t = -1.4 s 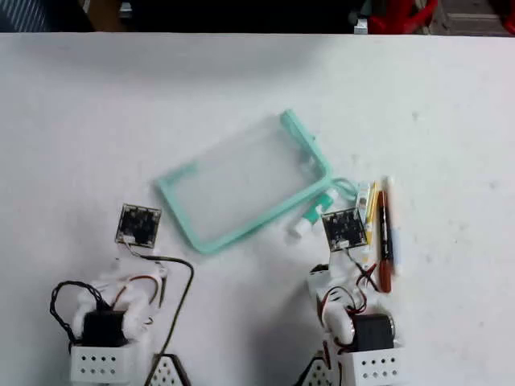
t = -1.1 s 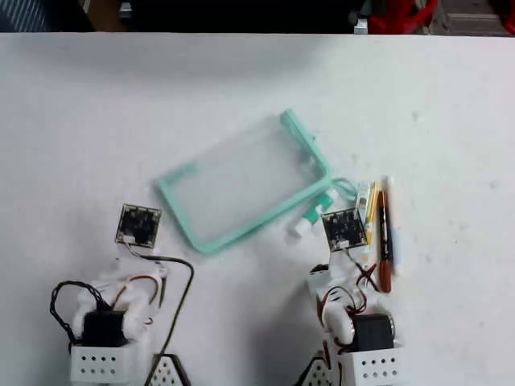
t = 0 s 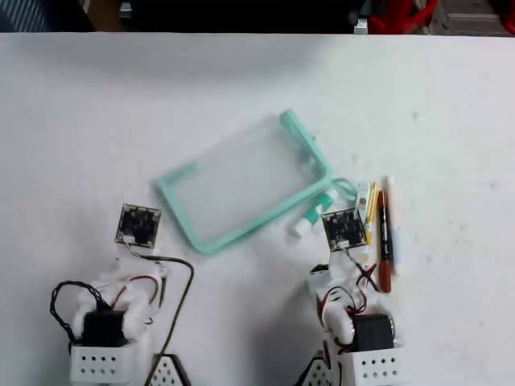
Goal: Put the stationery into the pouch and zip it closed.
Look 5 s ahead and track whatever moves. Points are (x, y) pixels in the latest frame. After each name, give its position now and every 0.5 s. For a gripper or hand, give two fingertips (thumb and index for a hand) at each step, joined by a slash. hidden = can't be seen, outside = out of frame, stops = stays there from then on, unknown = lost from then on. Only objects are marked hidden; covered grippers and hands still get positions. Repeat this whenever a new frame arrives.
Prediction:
left gripper: (134, 259)/(140, 260) (134, 259)/(140, 260) (134, 259)/(140, 260) (134, 259)/(140, 260) (134, 259)/(140, 260) (134, 259)/(140, 260) (134, 259)/(140, 260) (134, 259)/(140, 260) (134, 259)/(140, 260) (139, 228)/(146, 228) (172, 150)/(177, 150)

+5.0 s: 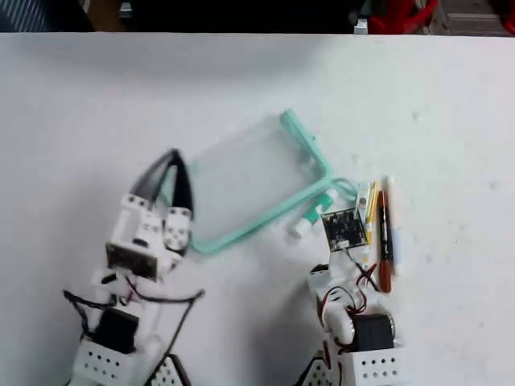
left gripper: (172, 150)/(177, 150) (171, 157)/(176, 158) (170, 164)/(175, 165) (169, 171)/(174, 172) (148, 196)/(175, 183) (133, 213)/(174, 192) (148, 195)/(164, 190) (155, 196)/(163, 199) (157, 202)/(164, 205) (157, 189)/(164, 193) (157, 180)/(163, 184)
right gripper: (326, 262)/(332, 261) (322, 253)/(329, 252) (319, 244)/(326, 243) (315, 236)/(323, 234) (315, 242)/(323, 240) (316, 248)/(323, 245) (317, 247)/(324, 245) (318, 246)/(325, 244) (317, 245)/(325, 242) (323, 215)/(329, 213) (298, 194)/(303, 192)

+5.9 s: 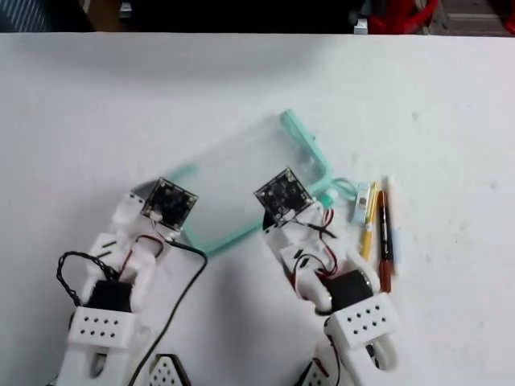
right gripper: (269, 204)/(276, 199) (269, 206)/(284, 196) (269, 208)/(293, 192) (270, 210)/(301, 188) (270, 214)/(278, 208) (277, 208)/(285, 203) (295, 195)/(302, 192) (314, 182)/(321, 180) (314, 182)/(321, 180) (311, 182)/(318, 181) (306, 184)/(313, 182)

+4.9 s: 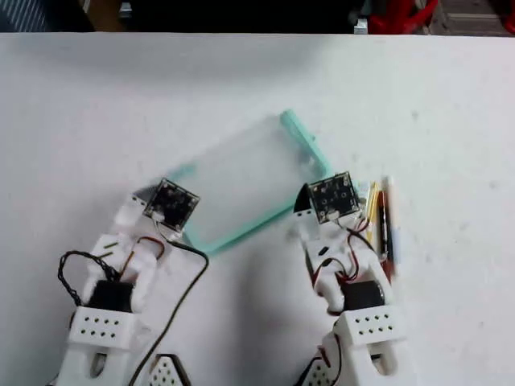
clear pouch with teal zipper: (245, 182) (245, 182) (245, 182) (244, 182) (244, 183) (237, 185) (230, 187) (232, 189) (235, 194) stops
left gripper: (163, 185)/(168, 188) (163, 185)/(168, 188) (161, 185)/(166, 188) (159, 185)/(165, 188) (159, 185)/(165, 188) (159, 185)/(165, 188) (159, 185)/(165, 188) (159, 189)/(176, 197) (155, 194)/(189, 208) (149, 191)/(184, 204) (161, 187)/(197, 201)
right gripper: (306, 183)/(313, 182) (305, 184)/(312, 183) (337, 183)/(345, 182) (346, 177)/(356, 175) (321, 165)/(333, 158) (314, 166)/(323, 159) (312, 154)/(318, 149) (308, 136)/(314, 130) (317, 140)/(324, 125) (332, 155)/(341, 131) (318, 166)/(325, 143)

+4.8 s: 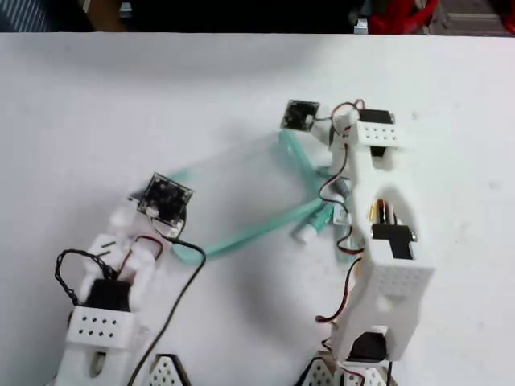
clear pouch with teal zipper: (234, 195) (234, 196) (236, 197) (232, 179) (233, 177) (236, 165) (228, 138) (237, 157) (235, 244) (229, 249) (229, 250)
green and white glue stick: (319, 220) (317, 218) (316, 218) (310, 210) (307, 208) (307, 209) (307, 209) hidden hidden (307, 209) (307, 209)
left gripper: (149, 191)/(184, 204) (179, 180)/(216, 195) (209, 170)/(236, 187) (221, 154)/(241, 169) (225, 151)/(244, 165) (221, 155)/(244, 173) (188, 154)/(230, 174) (143, 157)/(188, 172) (137, 162)/(191, 164) (165, 153)/(219, 158) (197, 144)/(233, 160)
right gripper: (325, 166)/(333, 145) (307, 166)/(313, 141) (306, 166)/(312, 141) (303, 144)/(310, 132) (304, 140)/(311, 131) (303, 121)/(309, 114) (288, 85)/(295, 80) (250, 117)/(259, 107) (262, 201)/(267, 189) (257, 210)/(263, 198) (254, 223)/(260, 209)
human hand: outside outside outside (336, 382)/(360, 372) (364, 384)/(384, 376) outside outside outside outside outside outside

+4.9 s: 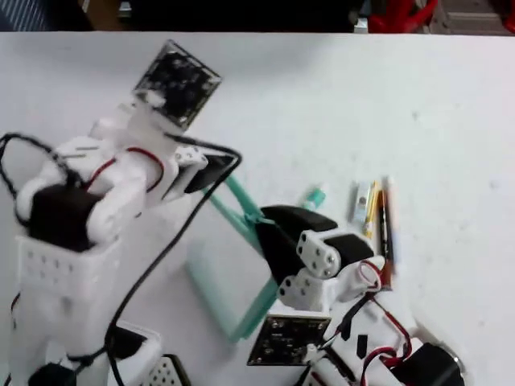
clear pouch with teal zipper: (229, 249) (230, 252) (228, 252) (229, 252) (224, 242) (209, 226) (216, 232) (220, 236) (219, 237) (224, 241) (222, 235)
left gripper: (198, 141)/(236, 158) (194, 158)/(222, 171) (178, 173)/(217, 182) (191, 176)/(221, 189) (192, 166)/(204, 176) (161, 149)/(168, 155) (180, 156)/(187, 162) (191, 160)/(197, 166) (190, 160)/(196, 166) (195, 164)/(201, 170) (185, 157)/(192, 162)
right gripper: (255, 222)/(261, 208) (252, 226)/(257, 212) (254, 224)/(259, 210) (253, 225)/(258, 211) (263, 224)/(268, 213) (286, 238)/(292, 228) (278, 222)/(294, 195) (265, 211)/(290, 176) (251, 212)/(274, 191) (260, 232)/(271, 220) (279, 254)/(283, 245)

